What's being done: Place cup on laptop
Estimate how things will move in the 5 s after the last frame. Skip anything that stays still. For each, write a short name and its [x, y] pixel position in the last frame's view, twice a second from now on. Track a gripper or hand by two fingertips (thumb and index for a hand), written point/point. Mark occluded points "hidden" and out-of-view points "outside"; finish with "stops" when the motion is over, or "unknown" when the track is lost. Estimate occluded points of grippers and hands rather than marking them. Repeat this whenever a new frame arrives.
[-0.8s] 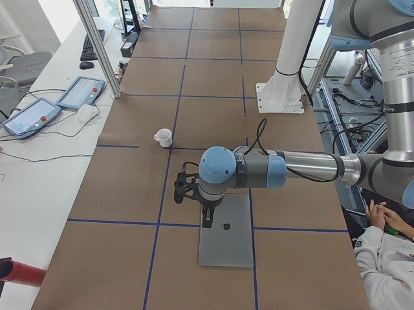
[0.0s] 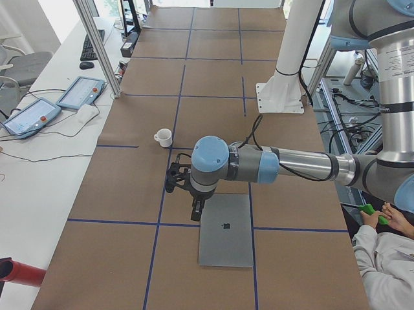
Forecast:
white cup: [164, 138] [164, 138] [164, 138] [164, 138] [164, 138] [165, 137] [170, 144] [182, 167] [194, 190] [205, 204] [216, 216]
black robot gripper: [195, 220]/[197, 211] [179, 191]/[180, 183] [162, 161]/[164, 154] [152, 144]/[154, 138] [152, 143]/[153, 137] [153, 140]/[155, 136] [159, 146]/[160, 143] [169, 169]/[170, 166] [180, 193]/[181, 190] [192, 208]/[193, 205] [204, 222]/[204, 218]

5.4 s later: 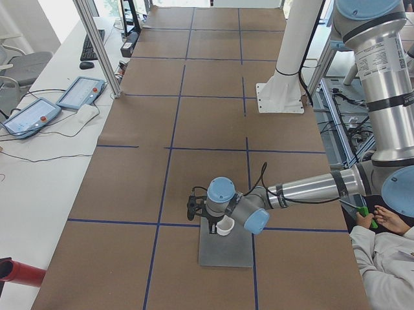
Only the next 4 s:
black robot gripper: [213, 232]/[213, 228] [213, 232]/[213, 227] [212, 232]/[212, 225] [208, 230]/[209, 222] [205, 228]/[206, 219] stops
human hand on the right: [376, 207]/[375, 211] [379, 208]/[375, 211] [381, 208]/[376, 211] [383, 208]/[378, 211] [386, 207]/[380, 211] [387, 206]/[382, 211] [387, 206]/[380, 211] [384, 209]/[378, 211] [379, 213]/[375, 212]

